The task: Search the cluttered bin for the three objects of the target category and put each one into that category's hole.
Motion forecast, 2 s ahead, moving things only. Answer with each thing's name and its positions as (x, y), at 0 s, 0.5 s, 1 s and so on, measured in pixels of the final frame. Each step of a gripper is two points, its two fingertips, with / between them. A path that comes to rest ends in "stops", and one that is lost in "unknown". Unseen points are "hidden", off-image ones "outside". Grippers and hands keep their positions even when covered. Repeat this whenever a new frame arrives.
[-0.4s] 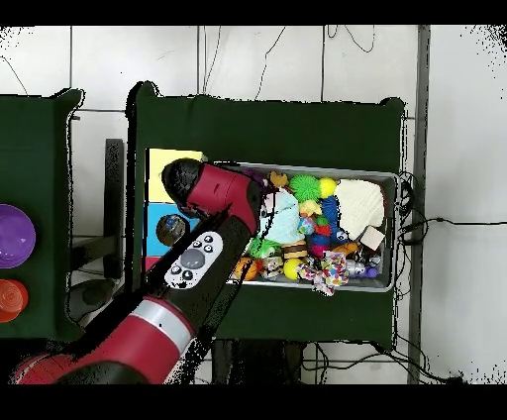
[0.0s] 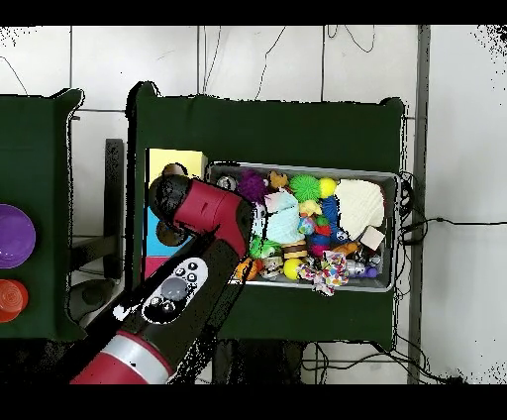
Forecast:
gripper: (222, 231)/(222, 246) (227, 207)/(227, 223) (255, 200)/(255, 215) (238, 220)/(238, 235) (216, 226)/(218, 241)

